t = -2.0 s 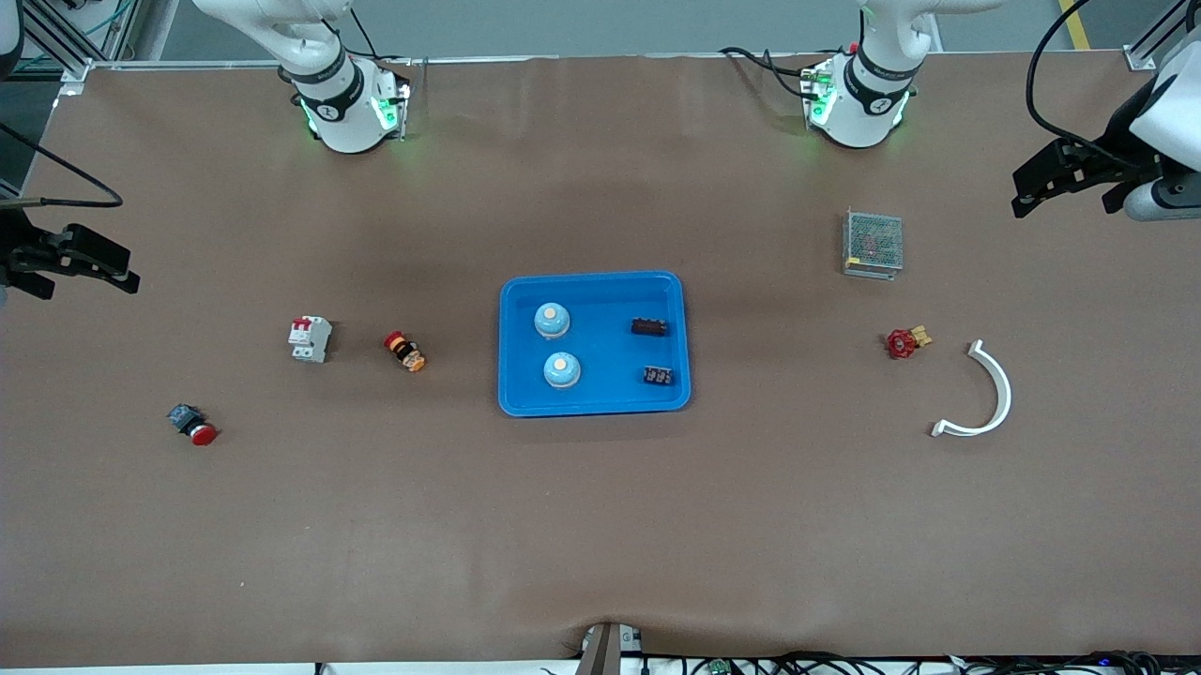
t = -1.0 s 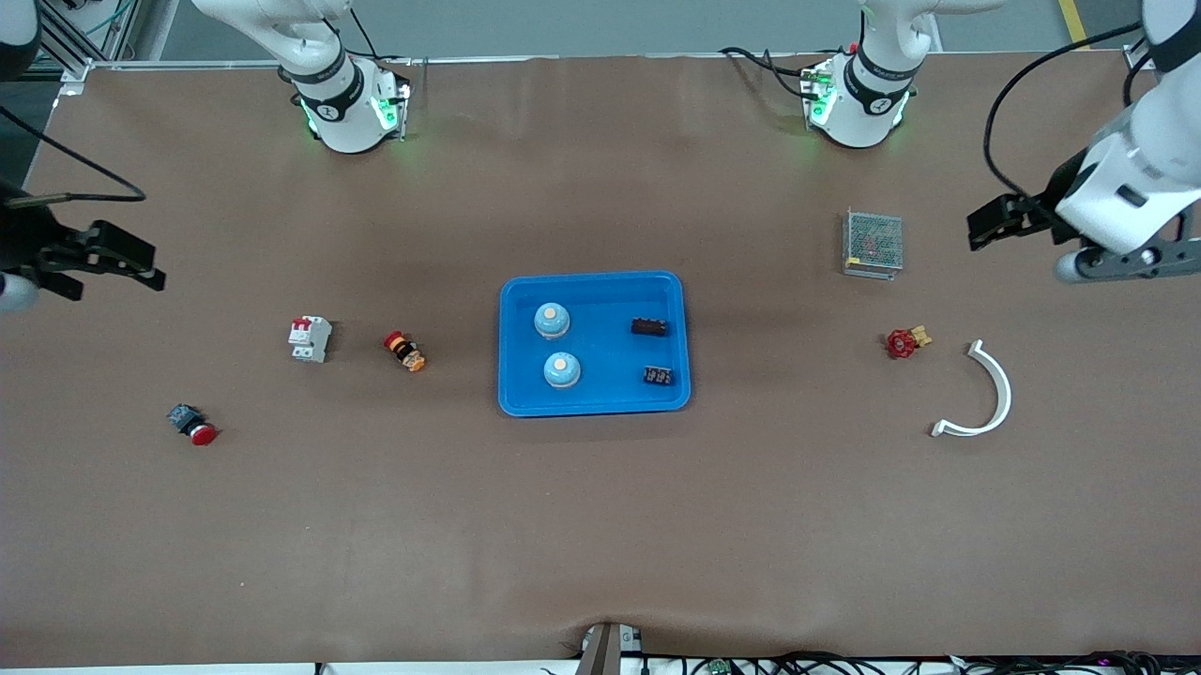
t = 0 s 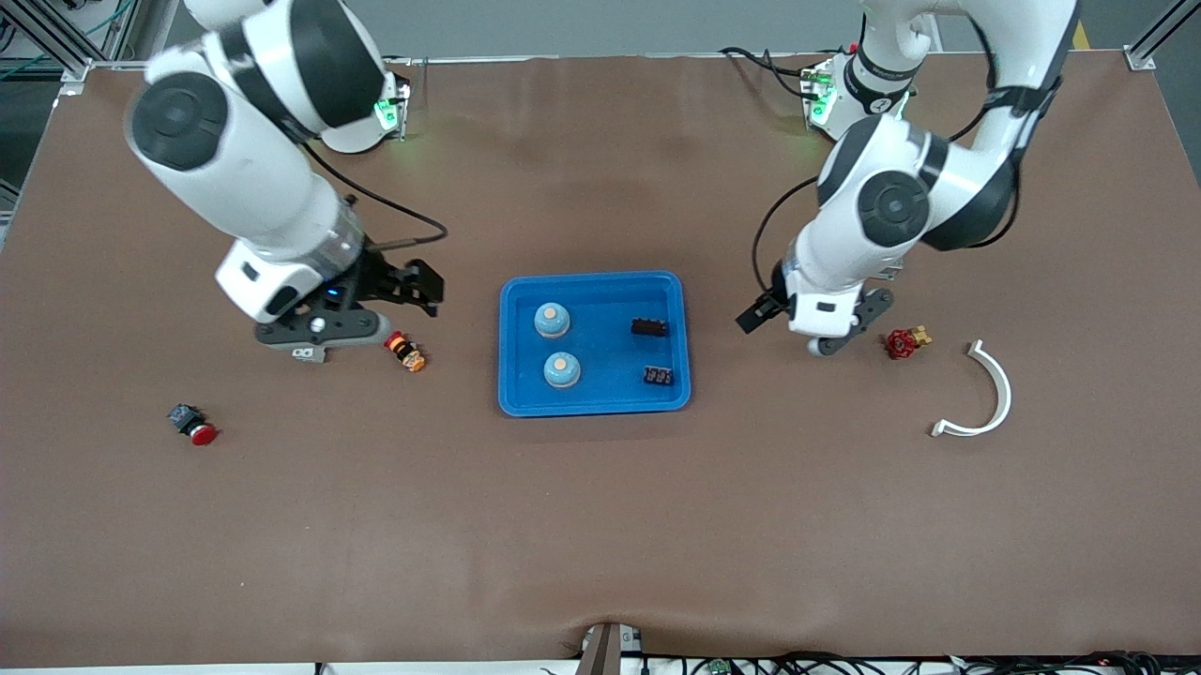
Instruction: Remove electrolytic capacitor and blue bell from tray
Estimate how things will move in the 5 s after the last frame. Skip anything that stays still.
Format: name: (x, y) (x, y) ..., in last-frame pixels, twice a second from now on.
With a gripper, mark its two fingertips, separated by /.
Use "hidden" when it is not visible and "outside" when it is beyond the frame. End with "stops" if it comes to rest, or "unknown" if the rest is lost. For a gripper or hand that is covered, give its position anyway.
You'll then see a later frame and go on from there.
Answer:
dark brown electrolytic capacitor: (649, 328) (649, 328) (649, 328) (649, 328) (649, 328) (649, 328) (675, 332) (721, 339) (768, 340) (815, 332) (859, 324)
robot's left gripper: (747, 323)/(788, 289) (696, 331)/(717, 298) (659, 333)/(673, 304) (650, 344)/(659, 317) (650, 343)/(654, 323) (646, 337)/(649, 323) (651, 344)/(655, 330) (696, 348)/(700, 332) (776, 353)/(780, 337) (833, 345)/(838, 329) (860, 334)/(866, 319)
robot's right gripper: (366, 316)/(433, 310) (463, 348)/(523, 351) (497, 371)/(551, 376) (528, 366)/(579, 367) (525, 371)/(574, 371) (529, 371)/(578, 372) (534, 369)/(582, 369) stops

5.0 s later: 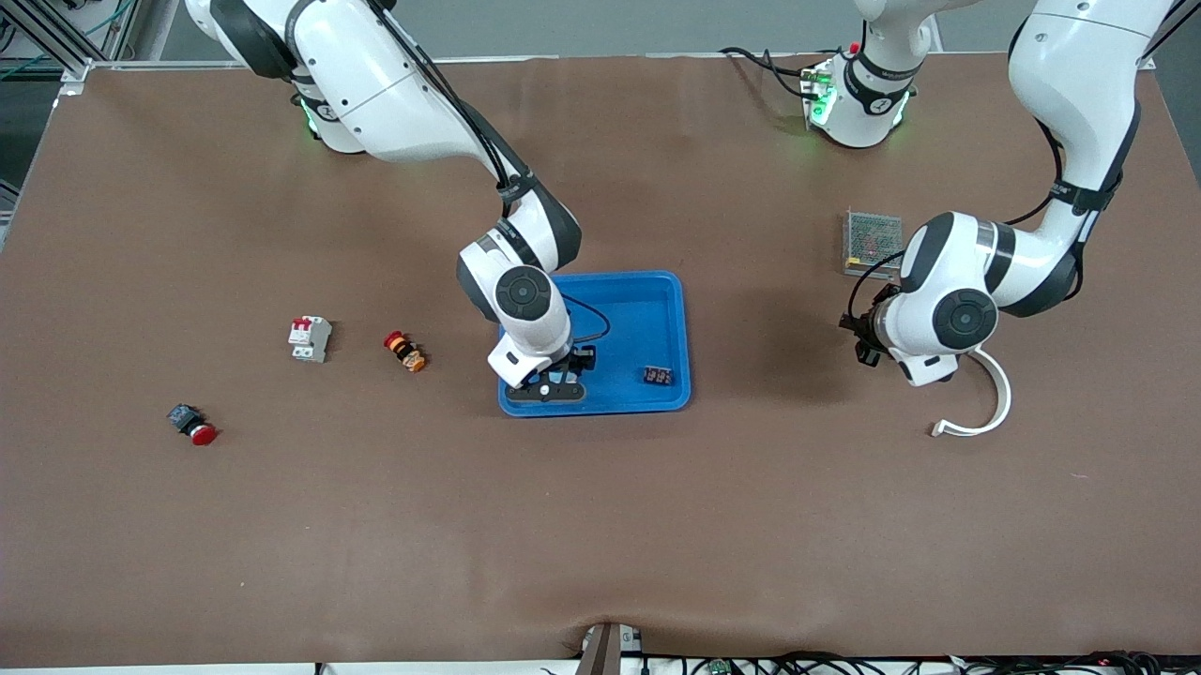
blue bell: hidden hidden (503, 392) (406, 409) (284, 428) (225, 433) (219, 427) (234, 417) (238, 410) (241, 407) (248, 407)
robot's left gripper: (860, 334)/(865, 320) (870, 328)/(876, 314) (876, 327)/(882, 313) (870, 328)/(878, 312) (869, 351)/(893, 308) (801, 358)/(831, 313) (718, 366)/(741, 319) (666, 387)/(673, 342) (649, 383)/(652, 348) (651, 381)/(654, 352) (652, 380)/(654, 364)
robot's right gripper: (544, 371)/(578, 370) (543, 375)/(577, 375) (505, 381)/(542, 378) (391, 406)/(430, 392) (258, 439)/(293, 413) (205, 445)/(236, 415) (199, 442)/(227, 412) (222, 430)/(248, 402) (227, 420)/(251, 393) stops

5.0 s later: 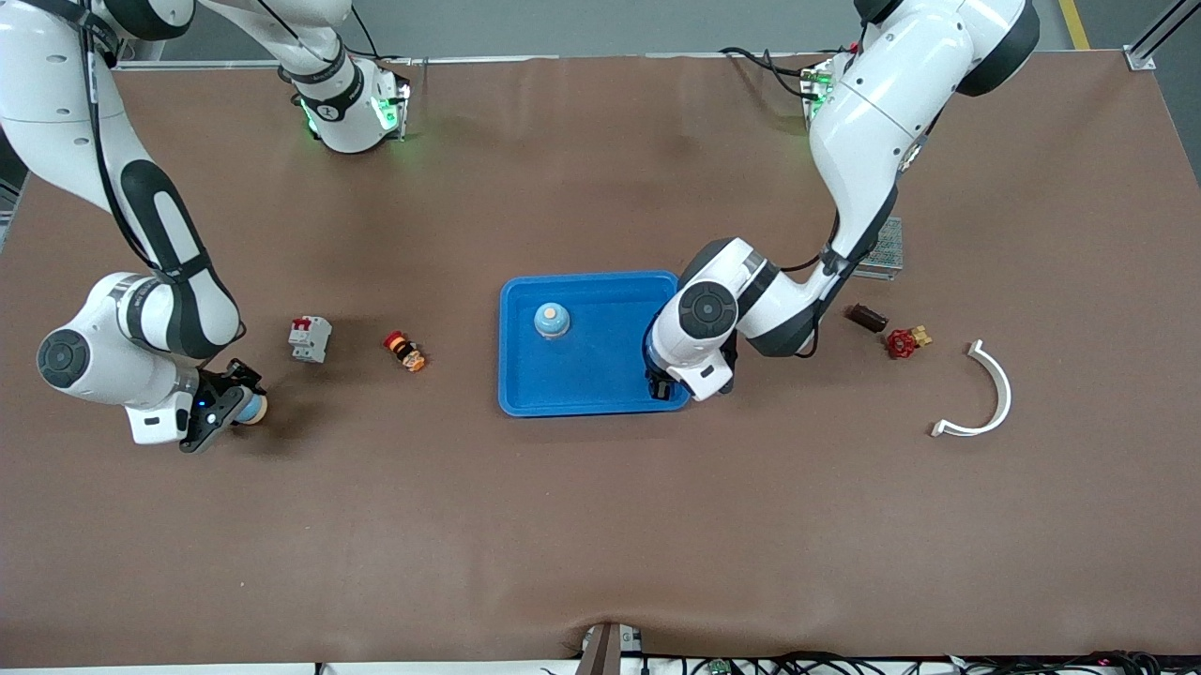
black electrolytic capacitor: (657, 375) (707, 382) (765, 388) (855, 390) (889, 393) (907, 397) stops
robot's left gripper: (652, 379)/(654, 363) (675, 389)/(678, 371) (761, 389)/(767, 372) (851, 392)/(861, 377) (913, 401)/(925, 387) (915, 405)/(928, 393) (910, 401)/(924, 388) (911, 422)/(951, 391) (950, 430)/(1004, 405) (967, 400)/(1031, 379) (990, 342)/(1061, 322)
robot's right gripper: (234, 419)/(259, 392) (235, 420)/(259, 393) (227, 425)/(261, 387) (219, 417)/(261, 382) (261, 383)/(313, 358) (355, 346)/(412, 334) (440, 328)/(497, 322) (481, 327)/(535, 322) (507, 321)/(558, 316) (525, 320)/(574, 315) (527, 326)/(574, 320)

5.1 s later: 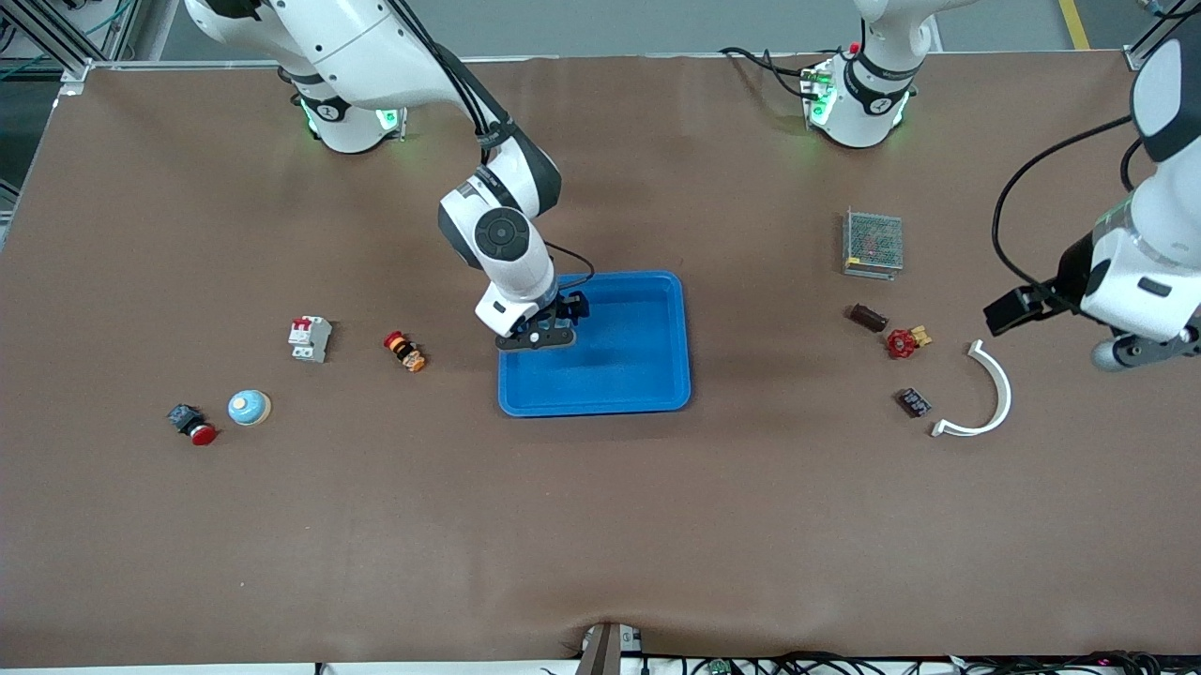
blue bell: (552, 321) (552, 321) (552, 321) (551, 321) (539, 326) (453, 350) (367, 376) (348, 394) (351, 403) stops
robot's left gripper: (995, 329)/(1068, 308) (1017, 276)/(1094, 266) (1016, 252)/(1096, 245) (1010, 263)/(1088, 258) (1027, 277)/(1108, 271) (1027, 275)/(1107, 268) (1032, 264)/(1112, 256) stops
robot's right gripper: (527, 325)/(574, 320) (529, 325)/(576, 320) (529, 325)/(576, 320) (537, 326)/(569, 322) (525, 324)/(559, 321) (437, 345)/(474, 335) (350, 377)/(384, 359) (325, 402)/(355, 381) (342, 413)/(370, 392) (343, 418)/(371, 397) (328, 423)/(369, 393)

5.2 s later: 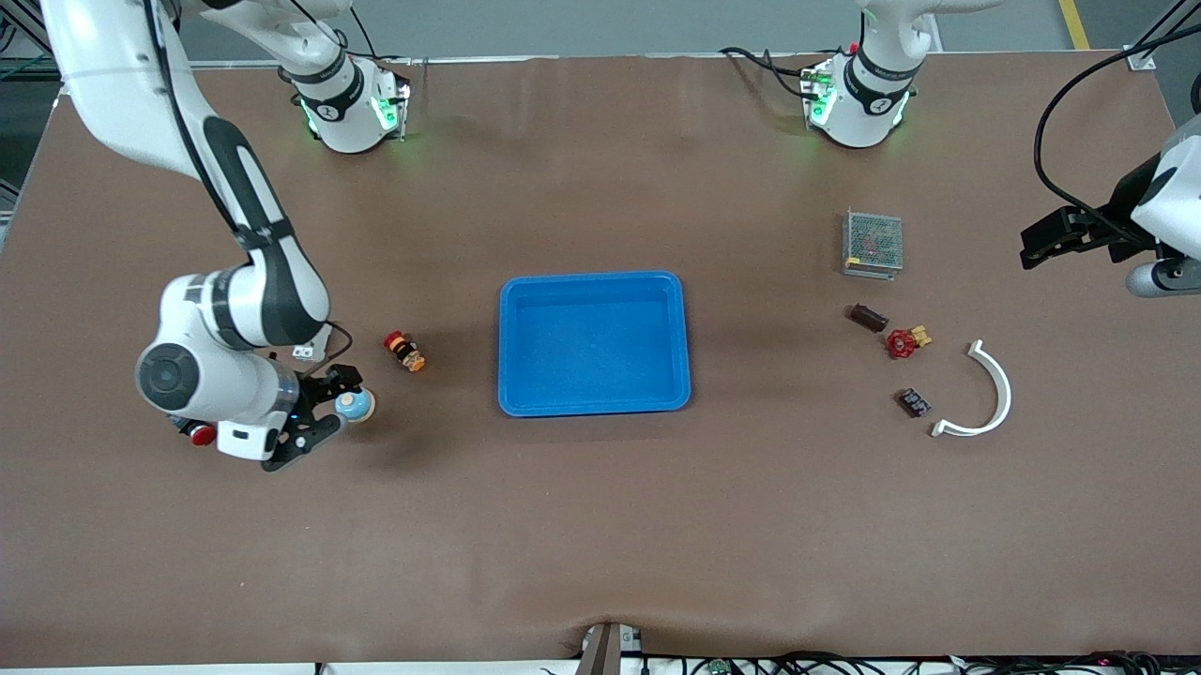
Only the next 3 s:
robot's left gripper: (1026, 262)/(1107, 256) (1025, 262)/(1106, 256) (1019, 259)/(1101, 256) (1022, 257)/(1104, 259) (1028, 254)/(1111, 254) (1036, 237)/(1119, 234) (1034, 239)/(1116, 236)
robot's right gripper: (310, 417)/(354, 388) (241, 392)/(297, 366) (137, 333)/(205, 313) (58, 282)/(132, 268) (79, 270)/(150, 257) (80, 261)/(152, 249) (84, 262)/(155, 249)

